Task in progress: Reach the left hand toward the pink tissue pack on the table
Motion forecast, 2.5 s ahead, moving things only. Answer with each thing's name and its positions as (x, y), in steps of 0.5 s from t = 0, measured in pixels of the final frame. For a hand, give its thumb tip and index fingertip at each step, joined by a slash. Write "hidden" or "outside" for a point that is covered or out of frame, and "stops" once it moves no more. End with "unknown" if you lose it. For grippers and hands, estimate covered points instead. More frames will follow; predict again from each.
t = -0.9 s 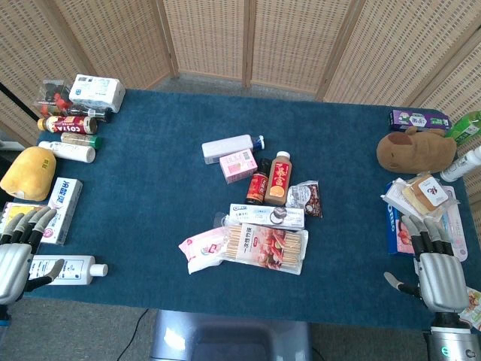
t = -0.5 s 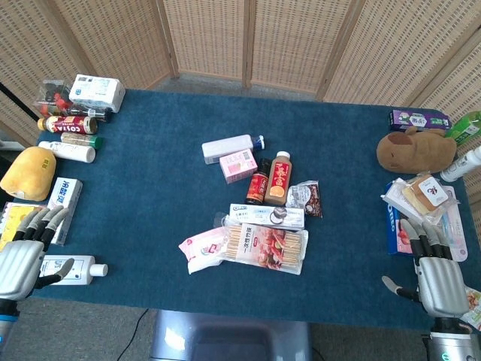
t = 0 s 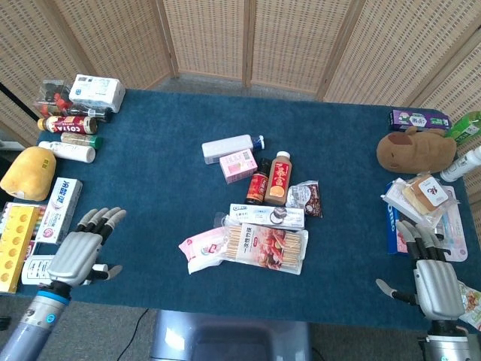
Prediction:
pink tissue pack: (211, 247) (211, 247) (211, 247) (212, 246) (207, 236) (180, 217)
left robot hand: (121, 267)/(125, 211) (168, 276)/(174, 223) (186, 273)/(188, 221) (202, 267)/(201, 220) (194, 249)/(195, 222) (165, 229)/(165, 202)
right robot hand: (377, 281)/(397, 222) (379, 283)/(401, 224) (383, 287)/(406, 229) (388, 292)/(414, 234) (393, 294)/(424, 236) (386, 293)/(413, 233)

